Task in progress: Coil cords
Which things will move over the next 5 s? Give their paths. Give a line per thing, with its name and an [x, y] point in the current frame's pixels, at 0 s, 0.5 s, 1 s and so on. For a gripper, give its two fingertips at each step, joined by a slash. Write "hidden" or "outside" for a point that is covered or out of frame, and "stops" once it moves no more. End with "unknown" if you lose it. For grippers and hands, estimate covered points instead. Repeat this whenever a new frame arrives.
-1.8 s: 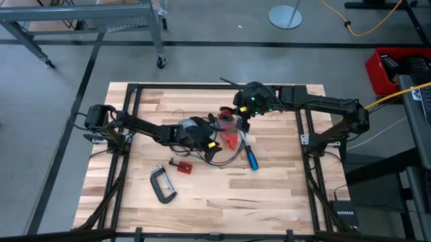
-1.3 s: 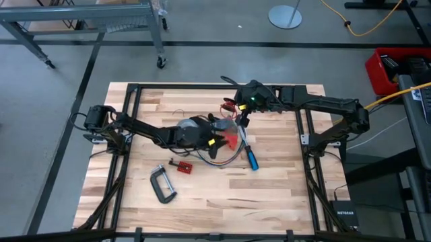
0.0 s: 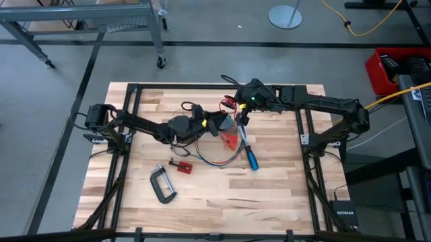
spool of red wire: [230, 103] [230, 103] [230, 103] [230, 103] [232, 99] [232, 99] [232, 99] [230, 101] [228, 106] [228, 111] [231, 118]
robot's left gripper: [225, 111]/[228, 113] [226, 113]/[227, 114] [228, 116]/[229, 117] [231, 124]/[232, 127] [229, 115]/[231, 117] [228, 110]/[230, 111] [228, 108]/[229, 109] [228, 109]/[229, 109] [227, 113]/[228, 114] [227, 116]/[227, 116] [226, 119]/[226, 119]
robot's right gripper: [236, 102]/[236, 102] [236, 102]/[236, 102] [236, 102]/[236, 101] [236, 102]/[236, 101] [238, 98]/[238, 98] [238, 98]/[238, 98] [238, 98]/[238, 98] [235, 101]/[235, 101] [232, 104]/[233, 104] [234, 109]/[234, 109] [239, 121]/[239, 120]

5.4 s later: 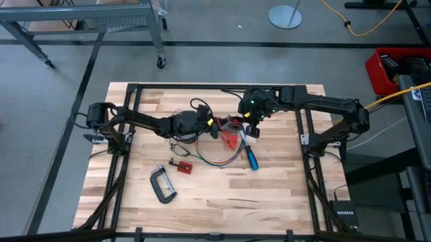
spool of red wire: [234, 124] [234, 124] [234, 125] [233, 125] [232, 125] [231, 125] [231, 125] [228, 121] [222, 115] [218, 115] [216, 115]
robot's left gripper: [227, 119]/[227, 119] [226, 114]/[227, 114] [226, 112]/[226, 113] [226, 112]/[226, 112] [226, 111]/[226, 111] [226, 114]/[227, 116] [223, 110]/[223, 113] [223, 109]/[223, 112] [222, 105]/[222, 105] [221, 105]/[221, 106] [212, 102]/[210, 107]
robot's right gripper: [242, 123]/[242, 122] [241, 123]/[241, 123] [240, 126]/[240, 126] [239, 125]/[239, 125] [235, 124]/[235, 124] [235, 124]/[235, 124] [235, 124]/[235, 123] [234, 122]/[234, 122] [224, 113]/[225, 113] [222, 115]/[222, 115] [218, 115]/[218, 115]

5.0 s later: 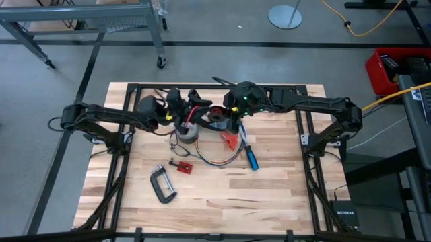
spool of red wire: [216, 115] [215, 117] [215, 119] [216, 120] [218, 121] [226, 122] [230, 127] [224, 131] [221, 130] [220, 128] [218, 126]
robot's left gripper: [212, 102]/[210, 107] [194, 122]/[187, 128] [186, 141]/[179, 146] [188, 147]/[187, 152] [184, 121]/[186, 128] [194, 130]/[194, 137] [197, 124]/[198, 131] [210, 124]/[211, 131] [212, 122]/[213, 129] [212, 119]/[213, 126] [212, 119]/[212, 124]
robot's right gripper: [218, 115]/[218, 115] [215, 117]/[215, 117] [214, 121]/[214, 120] [216, 122]/[216, 121] [218, 123]/[218, 122] [230, 123]/[230, 122] [237, 126]/[237, 126] [225, 135]/[225, 135] [220, 132]/[220, 132] [217, 130]/[216, 129] [217, 130]/[216, 129]

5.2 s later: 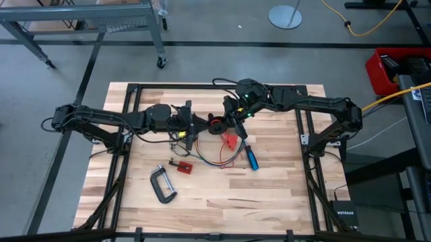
spool of red wire: [218, 126] [217, 126] [213, 125] [205, 117] [195, 101] [194, 97] stops
robot's left gripper: [212, 122]/[212, 123] [212, 122]/[212, 122] [212, 123]/[212, 123] [197, 118]/[197, 118] [190, 101]/[190, 101] [190, 98]/[190, 98] stops
robot's right gripper: [216, 129]/[216, 129] [216, 127]/[216, 126] [216, 128]/[215, 122] [216, 121]/[216, 113] [216, 122]/[218, 115] [211, 129]/[213, 123] [207, 119]/[210, 112] [206, 112]/[209, 105] [206, 112]/[210, 105] [206, 112]/[209, 106] [206, 113]/[206, 113]

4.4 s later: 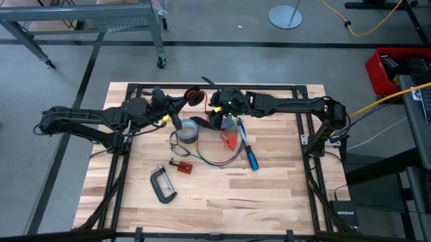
grey tool with black handle: [211, 124] [211, 124] [211, 125] [211, 129] [207, 140] stops
robot's right gripper: [206, 112]/[209, 105] [206, 113]/[207, 112] [205, 118]/[205, 117] [199, 125]/[199, 125] [193, 125]/[193, 125] [193, 128]/[193, 126] [193, 128]/[194, 120] [197, 123]/[198, 118] [201, 112]/[204, 107] [201, 114]/[203, 109] [201, 115]/[203, 111]

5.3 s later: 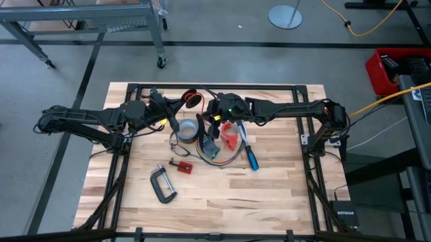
spool of red wire: [191, 99] [197, 100] [202, 101] [202, 100] [201, 101] [201, 104] [200, 107] [199, 114] [198, 121] [193, 121] [193, 120]
robot's left gripper: [186, 99]/[186, 99] [189, 100]/[189, 100] [198, 102]/[198, 102] [198, 104]/[198, 104] [198, 106]/[198, 106] [198, 107]/[198, 107] [197, 108]/[197, 108] [195, 116]/[195, 116] [192, 121]/[192, 121] [186, 122]/[186, 122] [186, 122]/[186, 122]
robot's right gripper: [201, 117]/[202, 115] [195, 121]/[195, 121] [194, 125]/[194, 124] [196, 126]/[196, 125] [194, 122]/[194, 122] [193, 124]/[193, 124] [192, 123]/[192, 123] [191, 119]/[191, 119] [195, 124]/[195, 123] [200, 121]/[200, 121] [201, 120]/[201, 119]

